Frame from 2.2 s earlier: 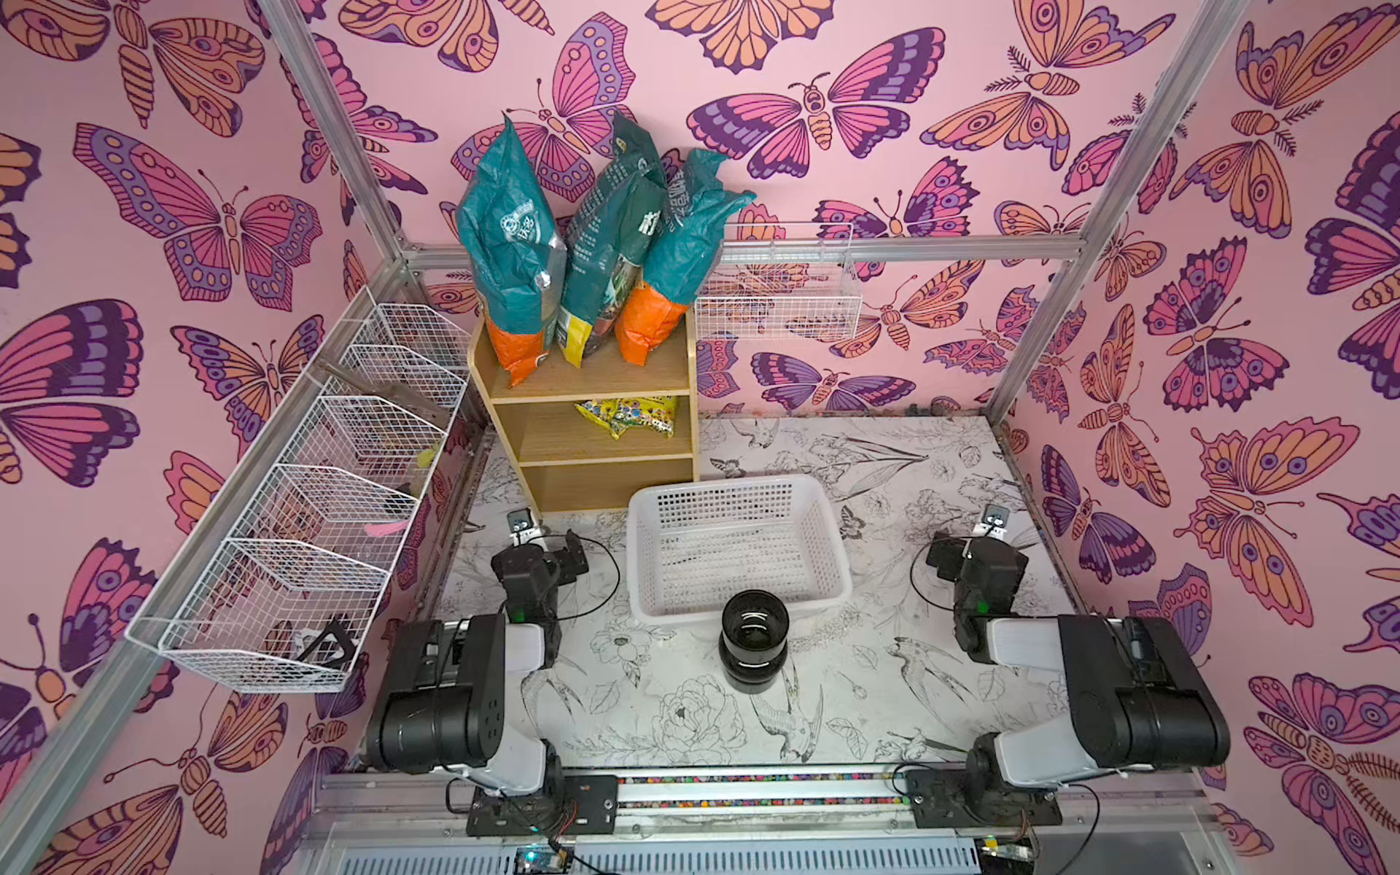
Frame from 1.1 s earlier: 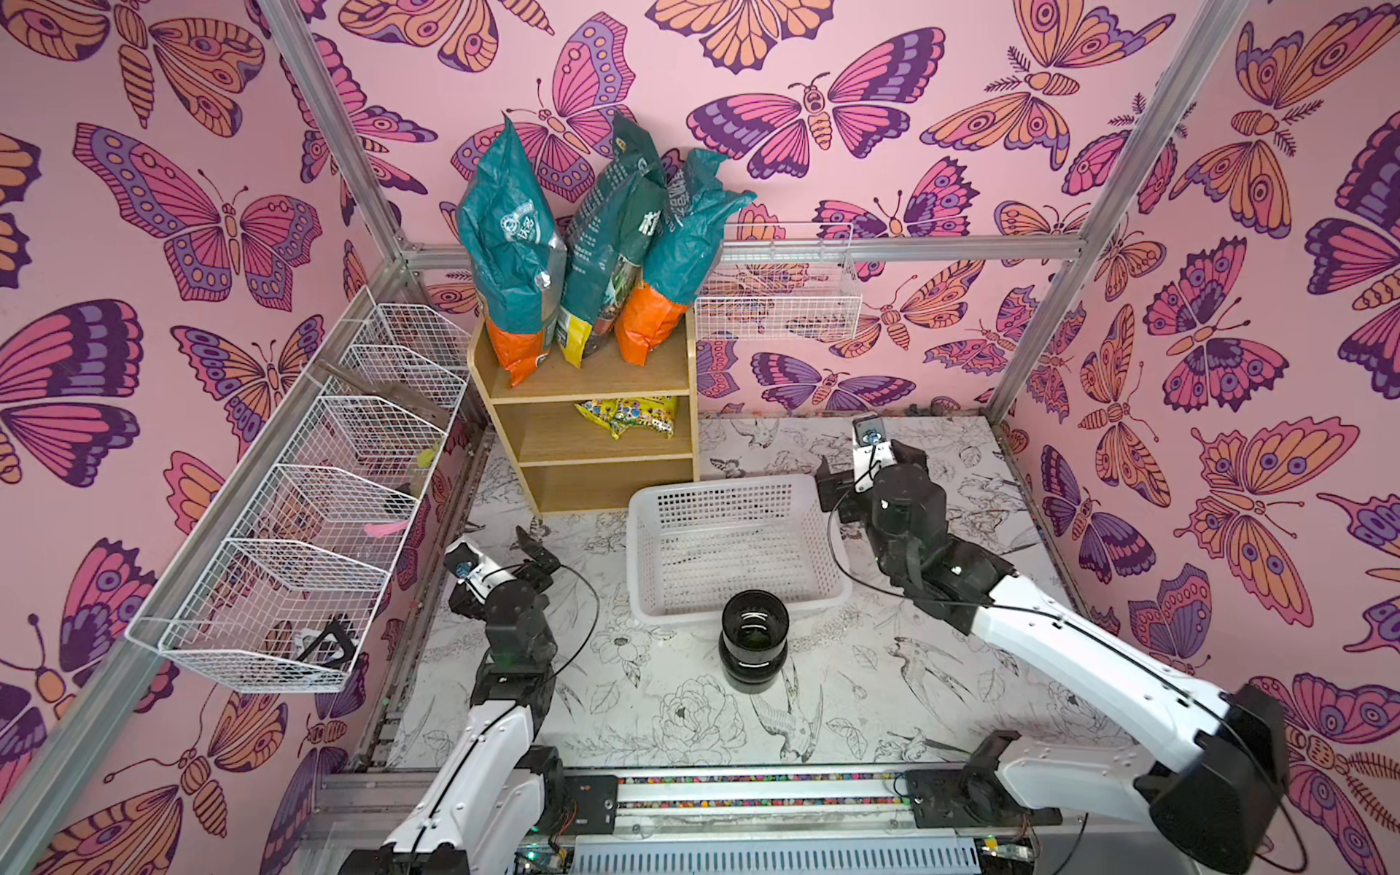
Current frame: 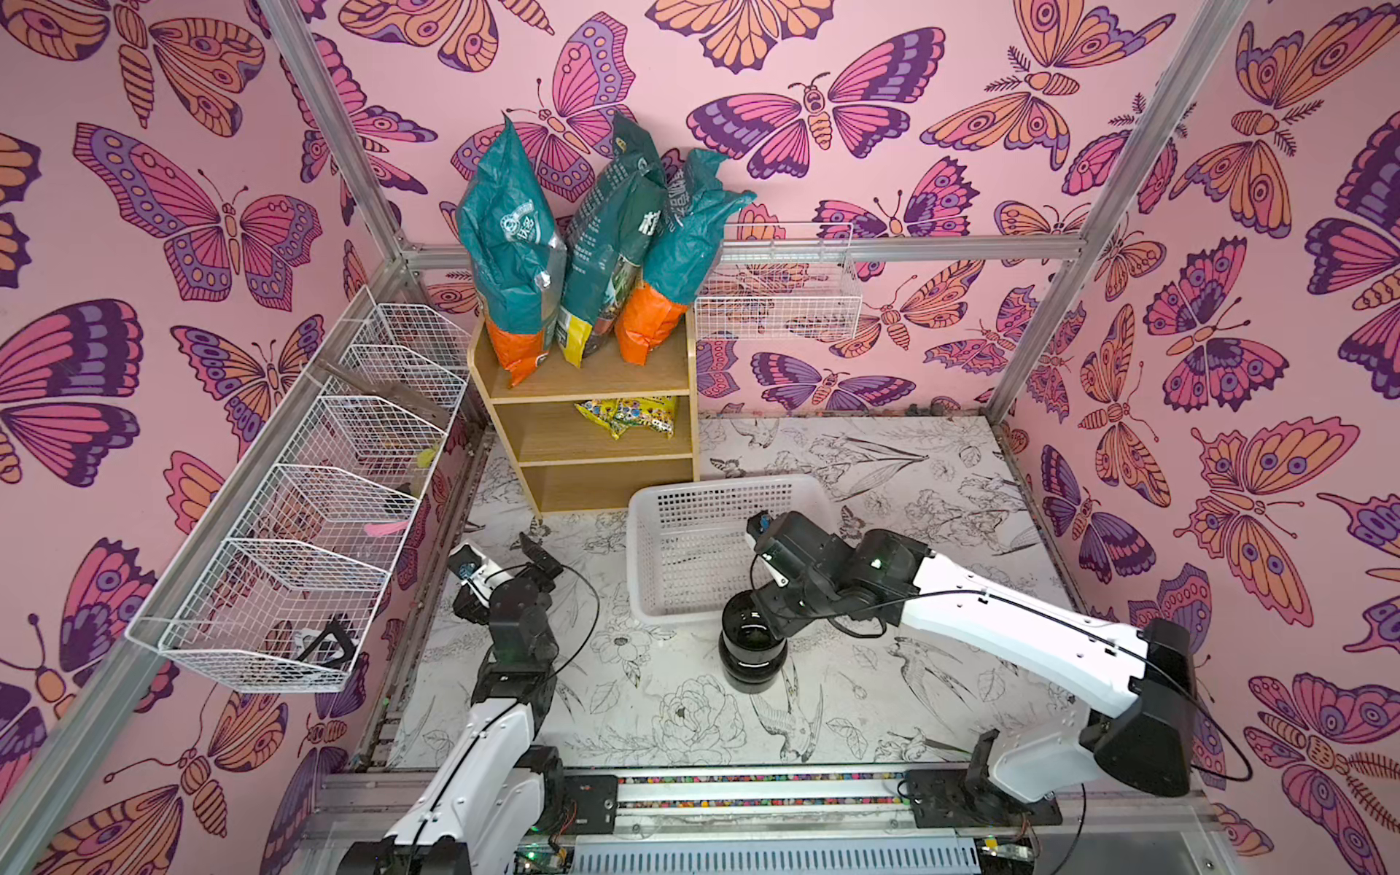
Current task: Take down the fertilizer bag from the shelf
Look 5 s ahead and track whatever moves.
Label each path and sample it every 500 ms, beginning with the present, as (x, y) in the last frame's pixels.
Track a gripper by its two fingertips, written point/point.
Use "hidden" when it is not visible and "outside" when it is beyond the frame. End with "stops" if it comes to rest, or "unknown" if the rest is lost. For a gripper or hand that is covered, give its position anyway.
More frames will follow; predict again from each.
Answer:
black vase: (752, 641) (748, 654) (864, 553) (967, 505) (1022, 501) (1026, 499) stops
robot's left gripper: (470, 575)/(521, 536) (471, 574)/(523, 536) (472, 574)/(524, 535) (473, 574)/(523, 535) (470, 576)/(519, 535) (472, 576)/(520, 536) (482, 568)/(526, 535) (521, 511)/(566, 486) (527, 527)/(569, 500) (563, 538)/(601, 510) (604, 590)/(645, 562)
robot's right gripper: (759, 613)/(793, 590) (776, 616)/(781, 613) (910, 535)/(916, 534) (1015, 501)/(1021, 503) (1069, 496)/(1074, 500) (1066, 477)/(1077, 484) (1029, 469)/(1079, 506) (921, 408)/(980, 425) (771, 370)/(829, 366) (821, 471)/(875, 470) (855, 517)/(905, 522)

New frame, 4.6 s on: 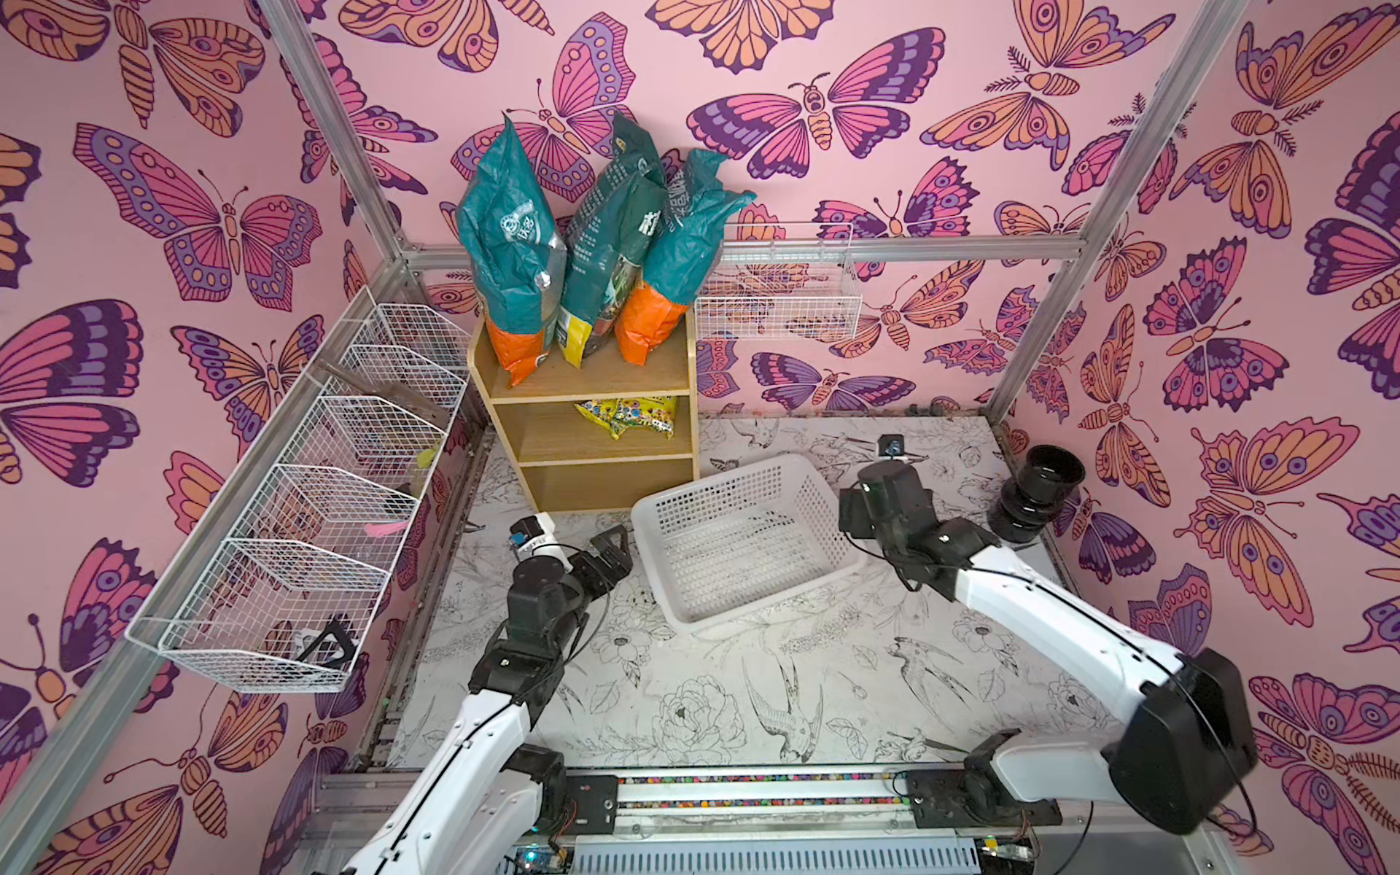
robot's left gripper: (582, 555)/(621, 529) (608, 591)/(649, 564) (616, 578)/(651, 557) (622, 561)/(640, 551) (570, 566)/(615, 539) (505, 607)/(551, 571) (504, 595)/(553, 558) (498, 581)/(547, 543) (493, 576)/(541, 539) (534, 376)/(594, 353) (483, 261)/(555, 240)
robot's right gripper: (850, 496)/(905, 497) (845, 525)/(892, 528) (833, 545)/(844, 545) (824, 568)/(844, 568) (774, 528)/(805, 516) (682, 424)/(731, 395) (755, 269)/(804, 270) (726, 246)/(758, 247) (681, 260)/(712, 253) (738, 349)/(784, 338) (827, 471)/(880, 442)

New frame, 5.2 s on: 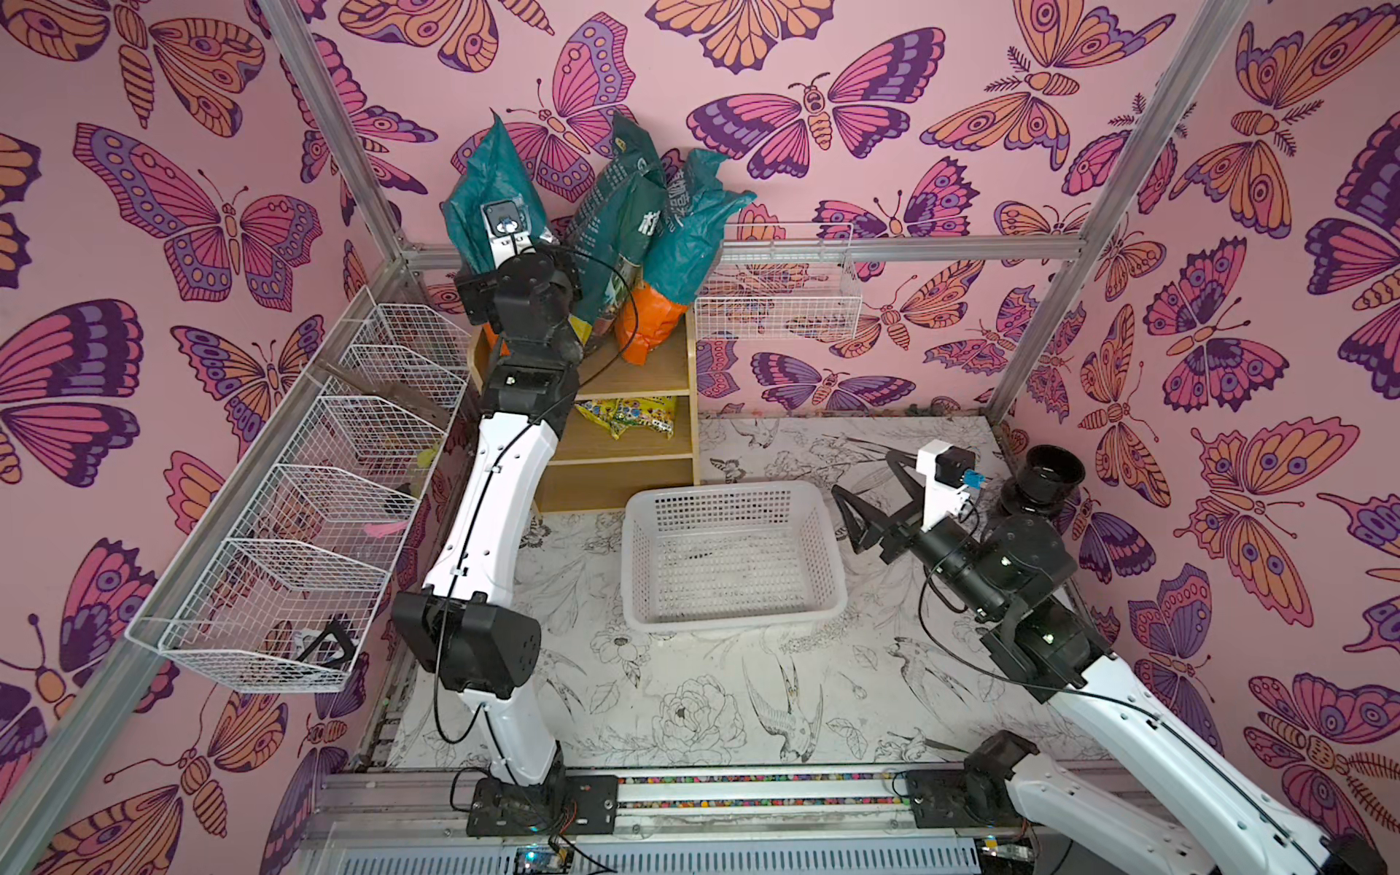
teal and orange fertilizer bag: (501, 247) (485, 235) (520, 269) (588, 335) (684, 410) (754, 462) (777, 482) (787, 494) (797, 503) stops
robot's left gripper: (471, 266)/(542, 248) (487, 251)/(493, 250) (438, 205)/(446, 203) (552, 310)/(561, 309) (698, 418)/(706, 417) (778, 456)/(784, 455) (794, 475)/(800, 474) (821, 498)/(831, 496) (810, 489)/(877, 481) (632, 327)/(720, 302) (572, 209)/(658, 201)
robot's right gripper: (835, 489)/(887, 457) (833, 491)/(885, 458) (828, 492)/(879, 459) (873, 486)/(933, 461) (913, 522)/(978, 507) (959, 535)/(1027, 547) (965, 539)/(1033, 552) (971, 543)/(1037, 556) (972, 545)/(1038, 558) (967, 545)/(1032, 556) (937, 547)/(1001, 553)

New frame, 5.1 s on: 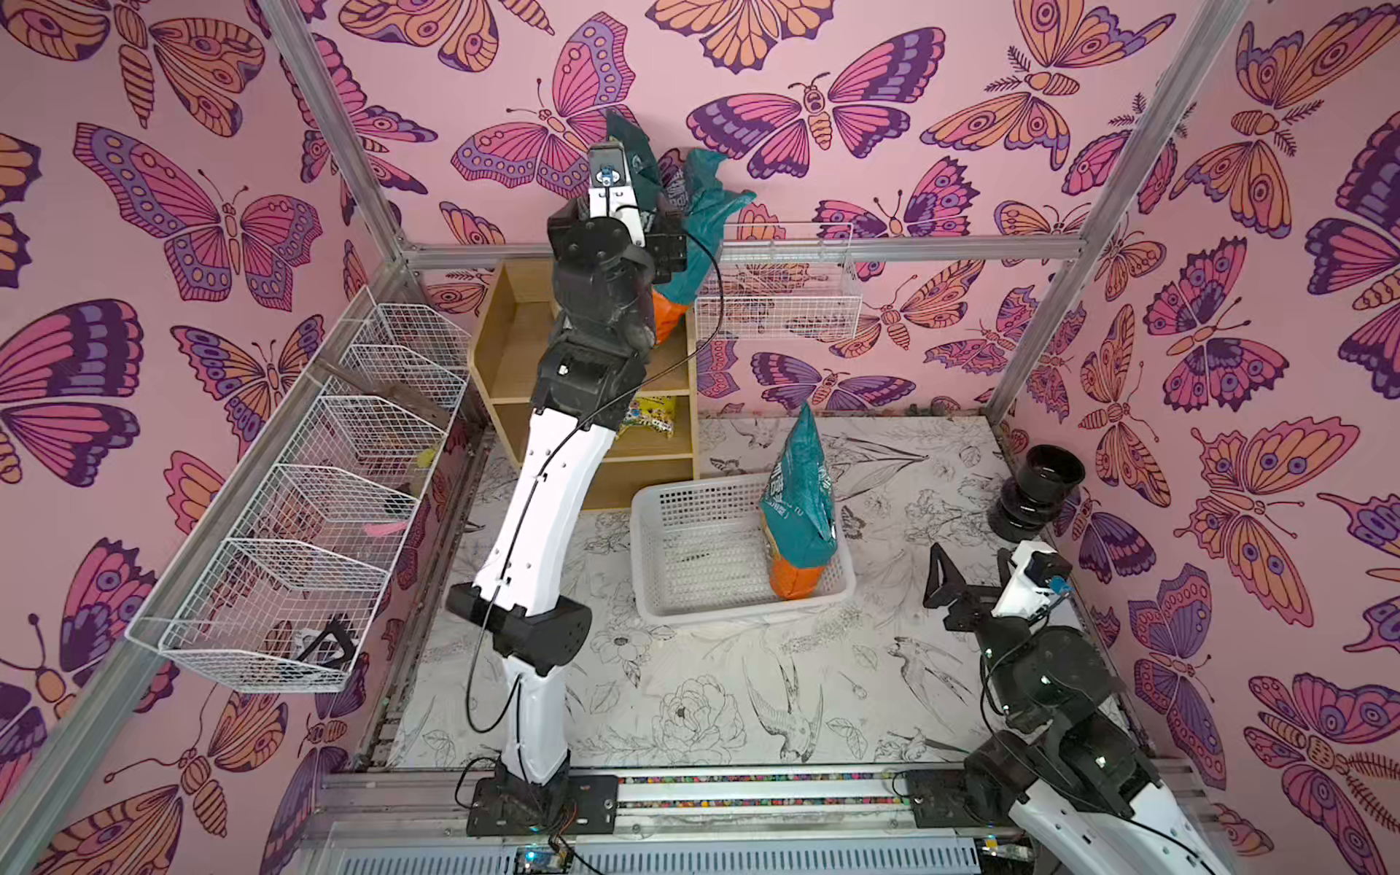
dark green and yellow fertilizer bag: (604, 238) (591, 236) (605, 244) (628, 260) (683, 316) (739, 372) (722, 423) (695, 448) (722, 467) (756, 498) (754, 505)
robot's left gripper: (581, 203)/(663, 199) (571, 213)/(630, 214) (607, 217)/(610, 217) (667, 198)/(669, 198) (796, 246)/(799, 246) (793, 332)/(796, 333) (716, 406)/(718, 406) (697, 439)/(699, 438) (723, 462)/(725, 462) (779, 500)/(781, 500) (755, 502)/(805, 498)
robot's right gripper: (933, 546)/(997, 551) (928, 543)/(991, 548) (918, 541)/(981, 544) (917, 541)/(980, 544) (919, 544)/(981, 545) (920, 547)/(981, 547) (919, 548)/(980, 548) (910, 548)/(970, 548) (903, 550)/(963, 549) stops

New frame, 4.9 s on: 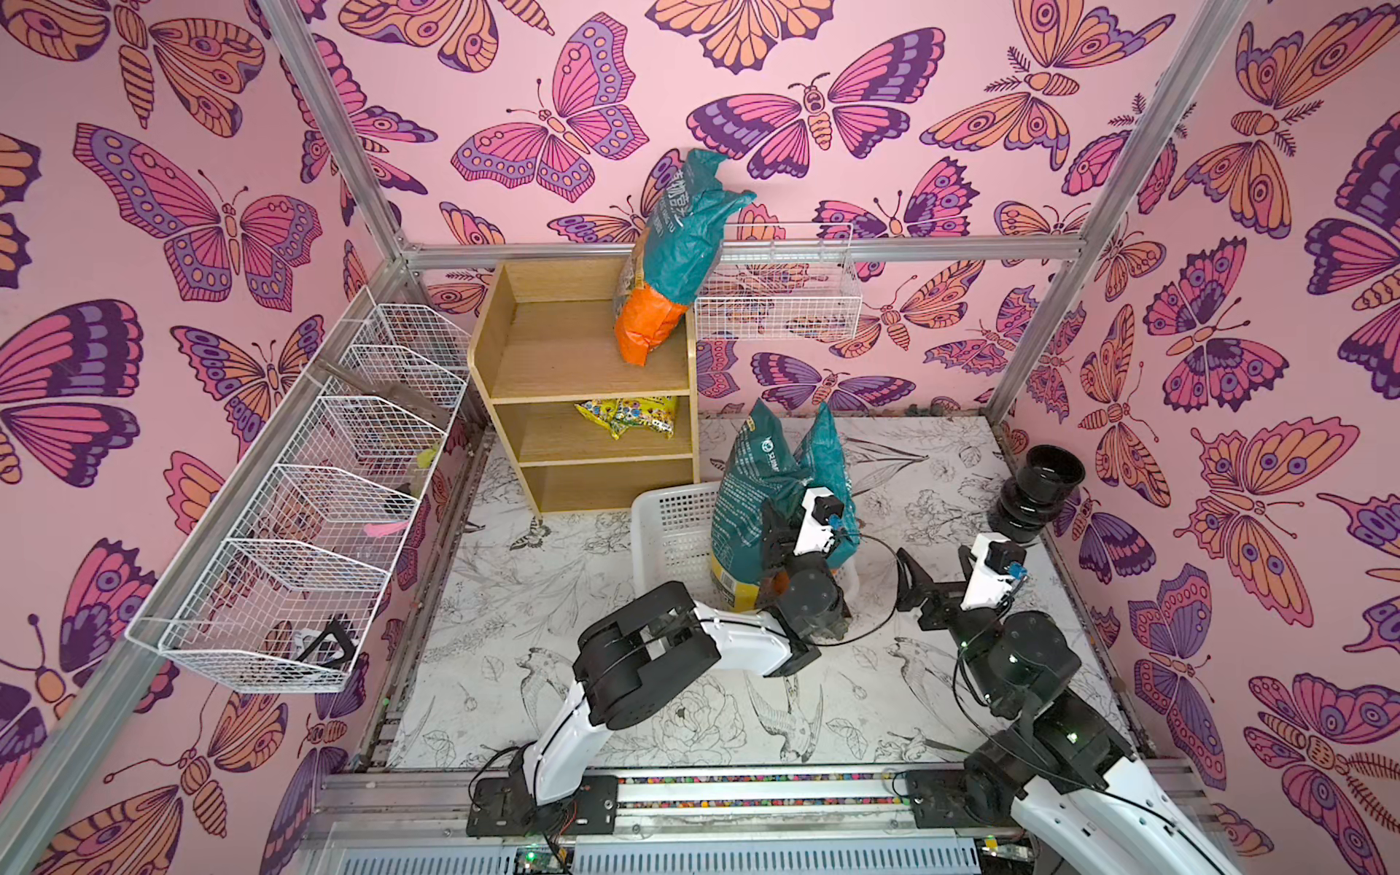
teal and orange fertilizer bag: (678, 256) (678, 256) (678, 256) (676, 256) (641, 243) (641, 258) (655, 303) (653, 427) (667, 464) (685, 499) (680, 507)
robot's left gripper: (767, 501)/(792, 499) (772, 465)/(836, 465) (588, 225)/(672, 215) (650, 251)/(707, 274) (649, 250)/(653, 251) (648, 273)/(657, 275) (653, 333)/(666, 335) (646, 465)/(656, 465) (670, 494)/(680, 494) (690, 517)/(698, 518) (686, 538)/(694, 538)

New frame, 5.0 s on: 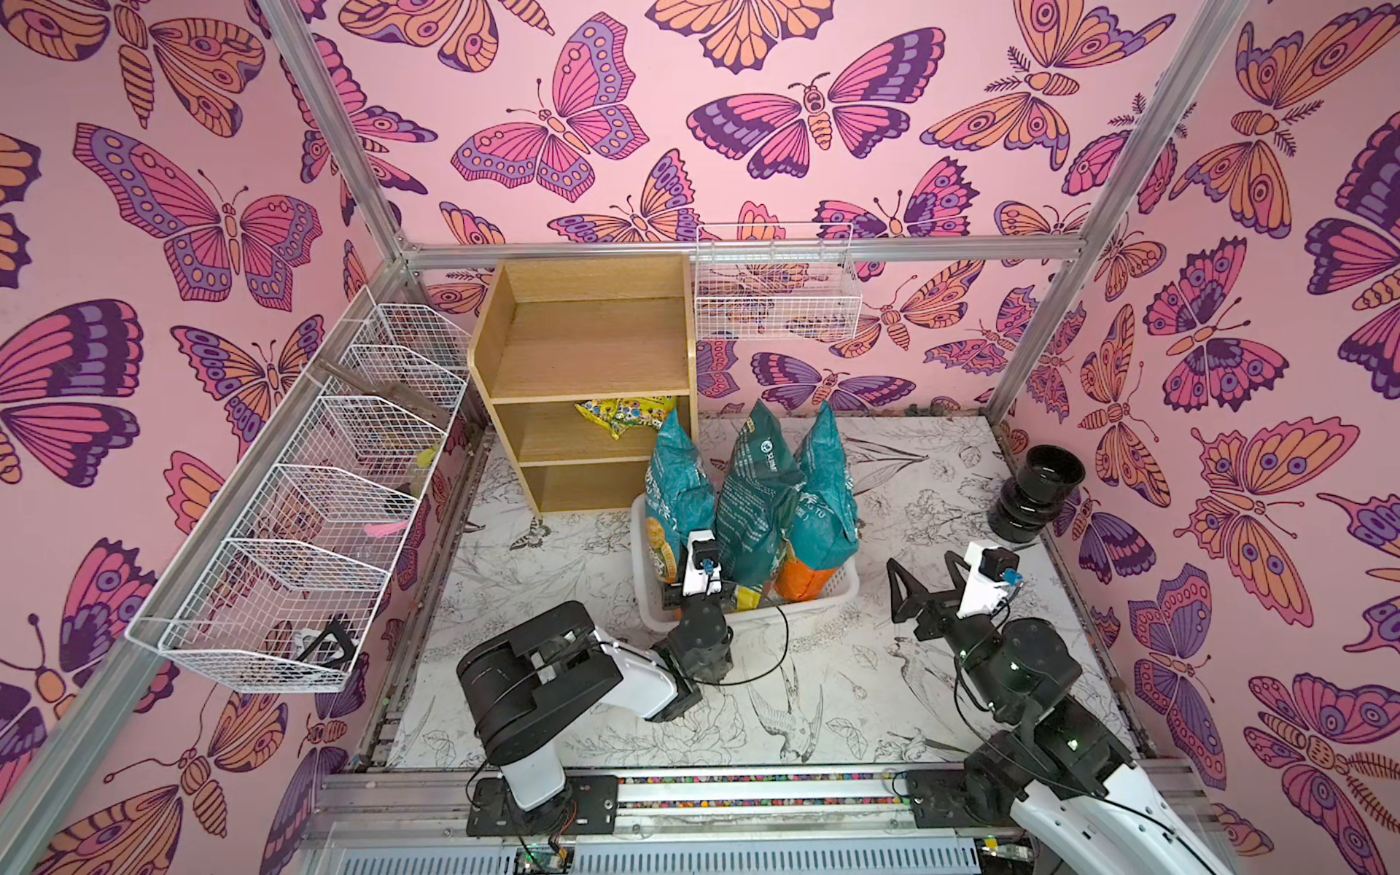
teal and orange fertilizer bag: (680, 507) (691, 515) (702, 523) stops
robot's left gripper: (686, 538)/(694, 538) (705, 557)/(713, 556) (717, 562)/(726, 561) (703, 574)/(768, 585) (479, 572)/(515, 550) (556, 537)/(584, 503) (584, 467)/(597, 443) (616, 434)/(621, 411) (626, 431)/(631, 408) (651, 419)/(656, 398) (640, 421)/(640, 420)

